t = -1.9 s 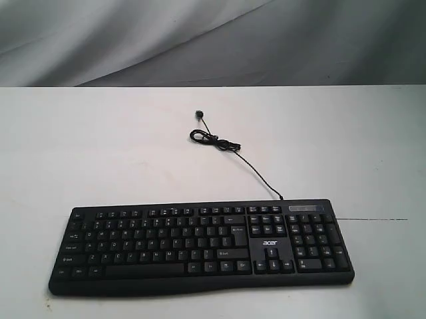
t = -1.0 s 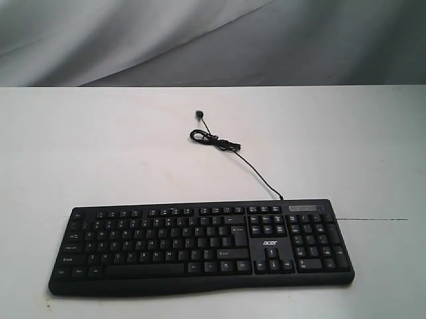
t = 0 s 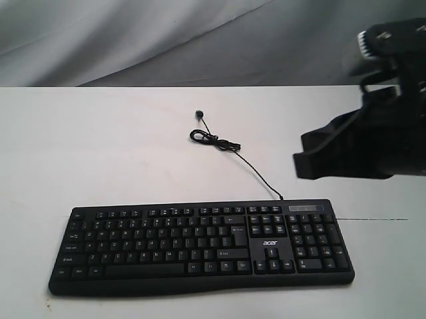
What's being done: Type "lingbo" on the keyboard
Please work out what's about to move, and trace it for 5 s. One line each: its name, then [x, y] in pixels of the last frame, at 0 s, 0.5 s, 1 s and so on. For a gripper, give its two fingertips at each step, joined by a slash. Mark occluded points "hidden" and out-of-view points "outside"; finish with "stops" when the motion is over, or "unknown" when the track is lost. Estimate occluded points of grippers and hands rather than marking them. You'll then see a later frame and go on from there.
robot's right gripper: [304, 143]/[304, 143] [229, 186]/[229, 186] [194, 212]/[194, 212] [175, 220]/[175, 220] [184, 233]/[184, 233] [180, 235]/[180, 235] [180, 235]/[180, 235] [183, 239]/[183, 239] [183, 239]/[183, 239] [169, 218]/[169, 218] [167, 221]/[167, 221]

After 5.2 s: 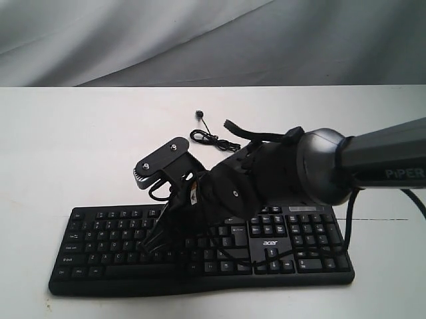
robot's right gripper: [168, 221]/[168, 221] [170, 225]/[170, 225] [170, 228]/[170, 228] [168, 221]/[168, 221] [142, 246]/[142, 246] [148, 248]/[148, 248] [150, 248]/[150, 248] [153, 250]/[153, 250] [138, 231]/[138, 231] [134, 227]/[134, 227] [136, 236]/[136, 236]

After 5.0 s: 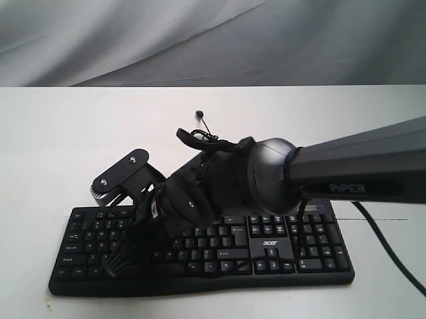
robot's right gripper: [136, 236]/[136, 236] [129, 242]/[129, 242] [131, 241]/[131, 241] [132, 244]/[132, 244] [131, 238]/[131, 238] [139, 242]/[139, 242] [132, 246]/[132, 246] [136, 253]/[136, 253] [134, 248]/[134, 248] [178, 212]/[178, 212] [181, 221]/[181, 221]

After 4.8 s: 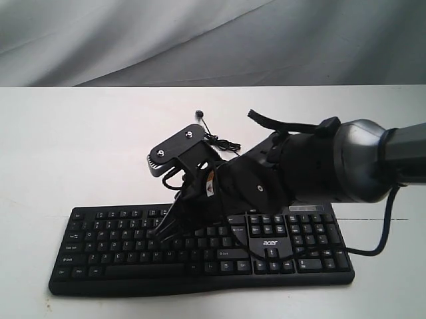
robot's right gripper: [178, 209]/[178, 209] [181, 220]/[181, 220] [182, 226]/[182, 226] [182, 228]/[182, 228] [181, 217]/[181, 217] [211, 152]/[211, 152] [306, 146]/[306, 146] outside outside outside outside

